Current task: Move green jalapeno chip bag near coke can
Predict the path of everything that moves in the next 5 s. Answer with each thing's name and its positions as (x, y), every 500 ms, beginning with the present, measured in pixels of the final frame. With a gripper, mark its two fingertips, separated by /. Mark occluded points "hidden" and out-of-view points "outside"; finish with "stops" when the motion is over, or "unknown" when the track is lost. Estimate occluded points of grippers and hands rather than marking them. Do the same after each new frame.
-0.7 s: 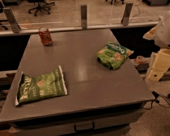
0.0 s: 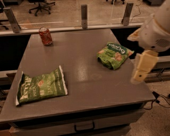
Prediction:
green Kettle jalapeno chip bag: (41, 87) (41, 87) (41, 87) (41, 87) (41, 87) (41, 86) (40, 85) (41, 81) (45, 73) (47, 68) (49, 63)
robot gripper with yellow fingers: (135, 83)/(128, 39) (108, 89)/(99, 44) (82, 95)/(69, 49) (76, 95)/(65, 50) (61, 95)/(54, 54) (56, 95)/(53, 61) (51, 96)/(52, 67) (49, 89)/(51, 71) (51, 73)/(52, 66) (52, 65)/(53, 61) (54, 60)/(54, 56)

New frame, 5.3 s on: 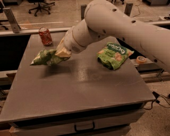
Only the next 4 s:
green Kettle jalapeno chip bag: (51, 57) (55, 50) (57, 46) (59, 43) (60, 40) (55, 41) stops
red coke can: (45, 36) (45, 36) (45, 36) (45, 36) (45, 36) (40, 36) (39, 36) stops
robot gripper with yellow fingers: (56, 55)/(56, 50) (59, 48)/(59, 44) (61, 44)/(62, 40) (63, 41)/(63, 37) (64, 38)/(65, 35) (59, 39)/(60, 36) (57, 42)/(58, 35) (60, 43)/(62, 28) (71, 42)/(73, 10)

